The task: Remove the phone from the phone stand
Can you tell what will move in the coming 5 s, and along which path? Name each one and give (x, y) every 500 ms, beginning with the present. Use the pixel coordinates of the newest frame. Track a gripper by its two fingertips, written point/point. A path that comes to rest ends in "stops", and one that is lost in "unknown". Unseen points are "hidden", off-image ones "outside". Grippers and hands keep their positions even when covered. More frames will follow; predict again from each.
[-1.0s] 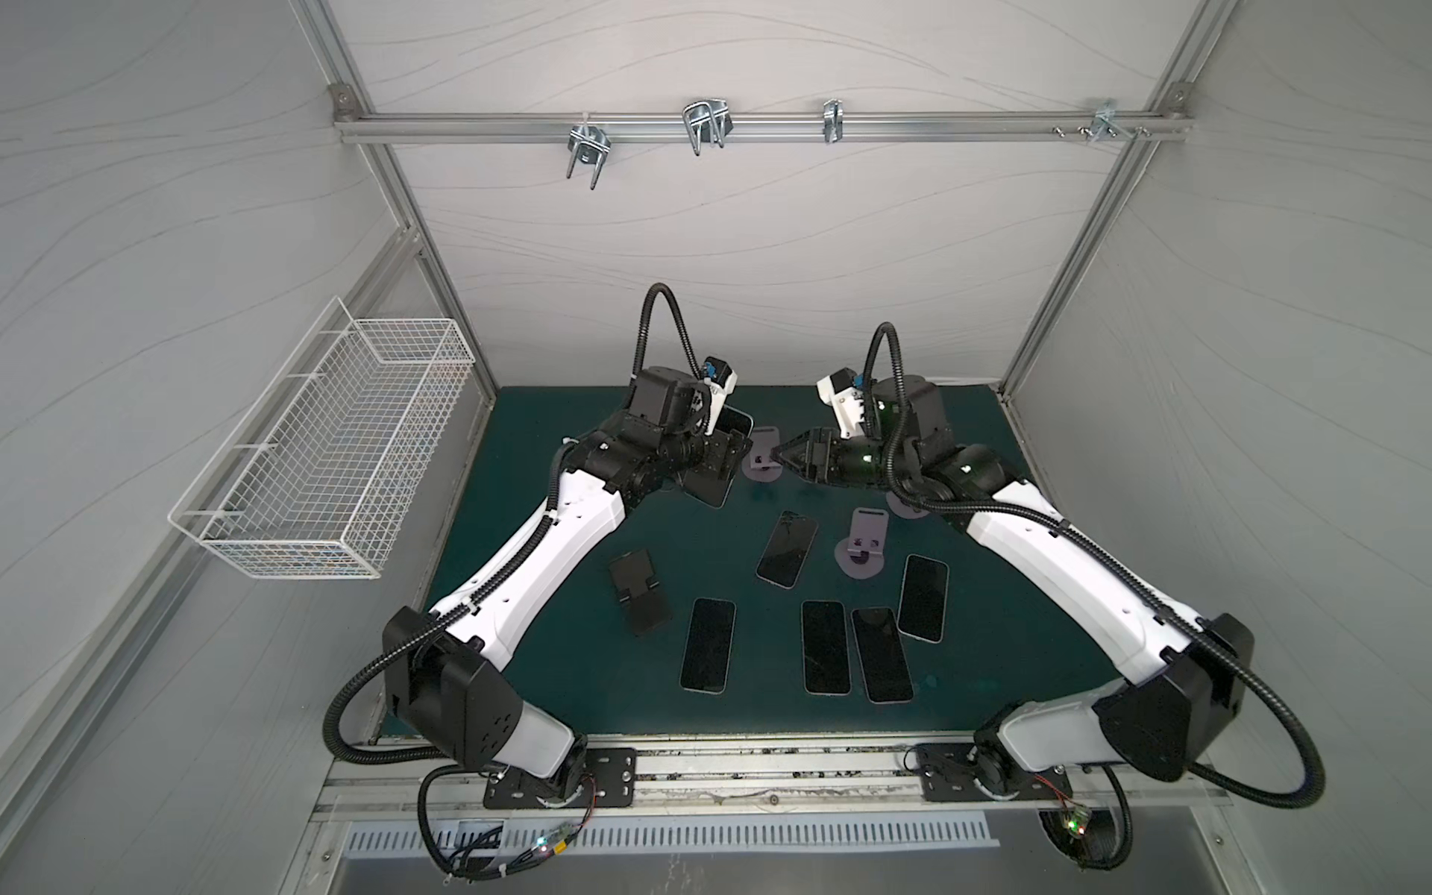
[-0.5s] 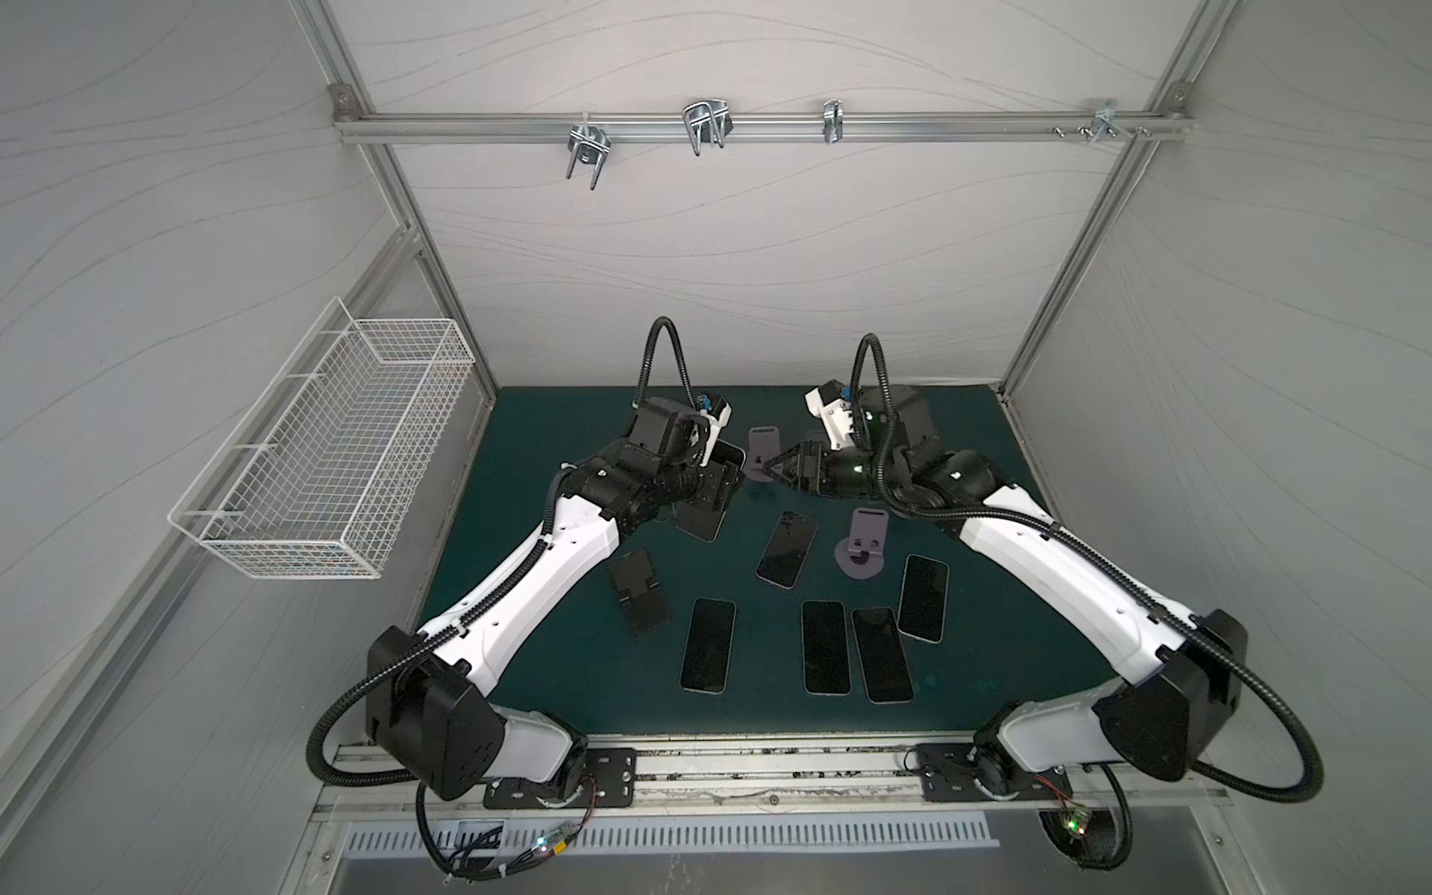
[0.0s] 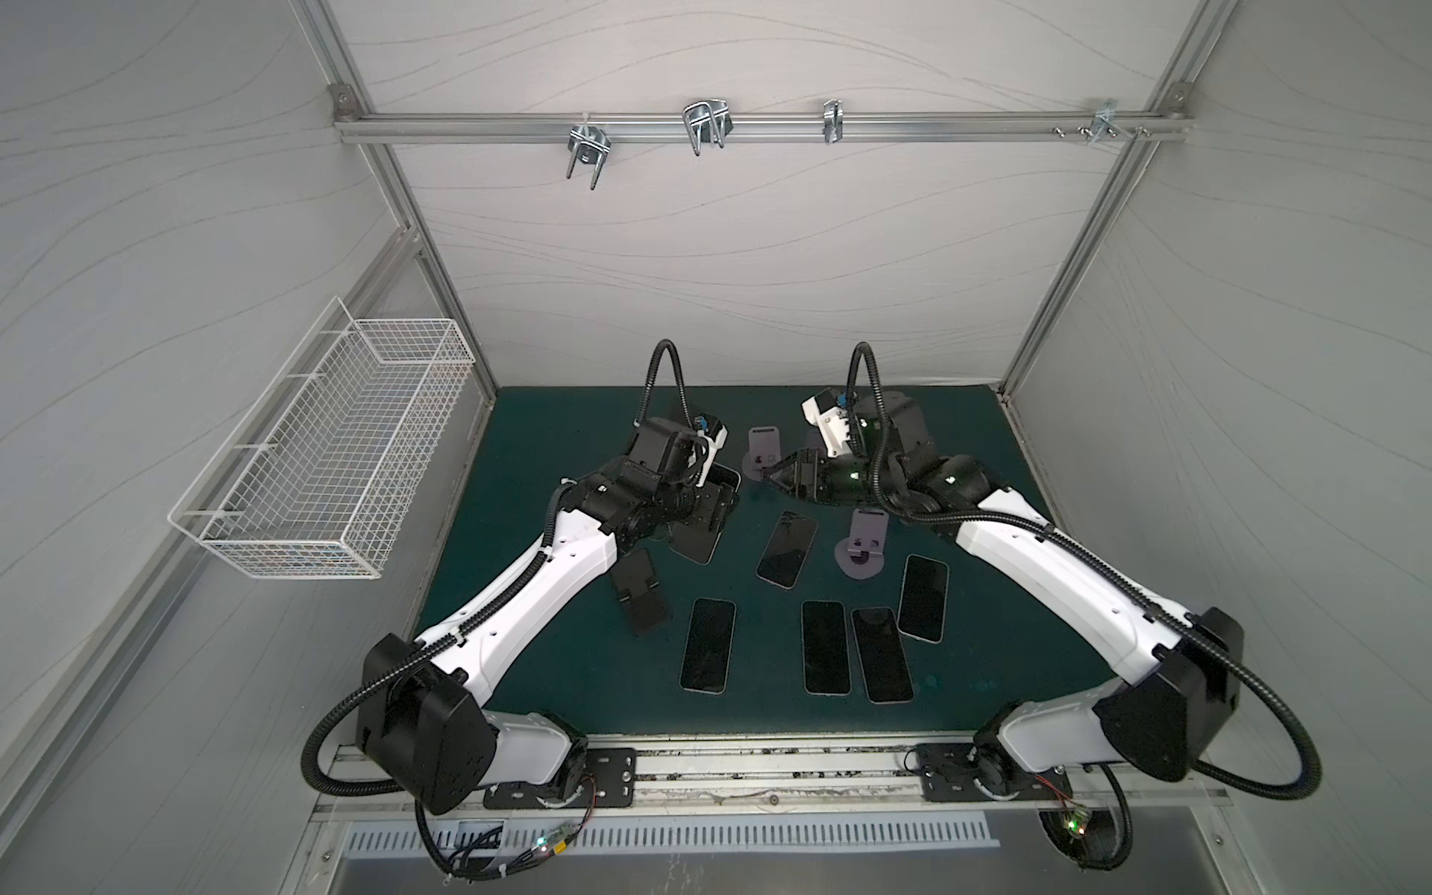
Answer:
black smartphone: (703, 517) (700, 533) (700, 541) (700, 549) stops
left gripper: (685, 506)/(727, 519) (682, 521)/(725, 533) (684, 527)/(726, 538) (686, 533)/(727, 544) stops
right gripper: (765, 477)/(772, 468) (765, 483)/(772, 474) (766, 488)/(773, 478) (767, 493)/(774, 482) (769, 495)/(776, 484) (772, 497)/(779, 486) (774, 499)/(781, 488) (780, 506)/(786, 493) stops

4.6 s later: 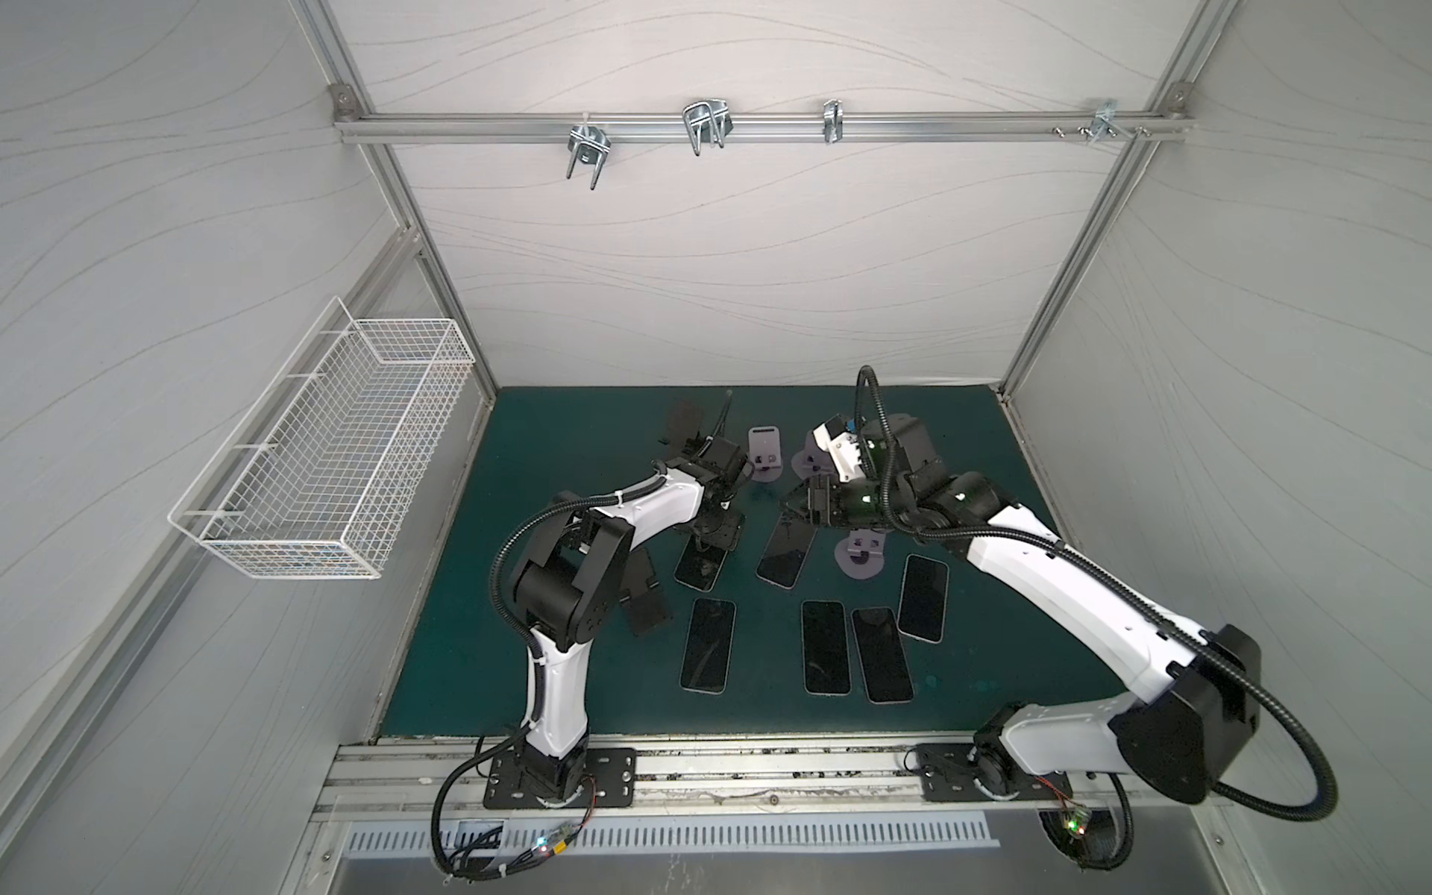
left gripper: (696, 530)/(734, 541) (695, 533)/(736, 545) (694, 535)/(738, 548) (697, 522)/(740, 535) (700, 494)/(738, 505) (640, 473)/(653, 485) (592, 522)/(603, 533) (588, 530)/(600, 541) (586, 530)/(597, 541) (597, 533)/(609, 546) (609, 519)/(620, 535)
right gripper: (783, 508)/(790, 494) (782, 510)/(789, 497) (781, 512)/(788, 499) (783, 506)/(790, 493) (794, 485)/(800, 473) (895, 450)/(901, 437) (933, 519)/(940, 503) (928, 534)/(935, 519) (920, 537)/(926, 521) (908, 537)/(915, 521) (906, 528)/(913, 512)

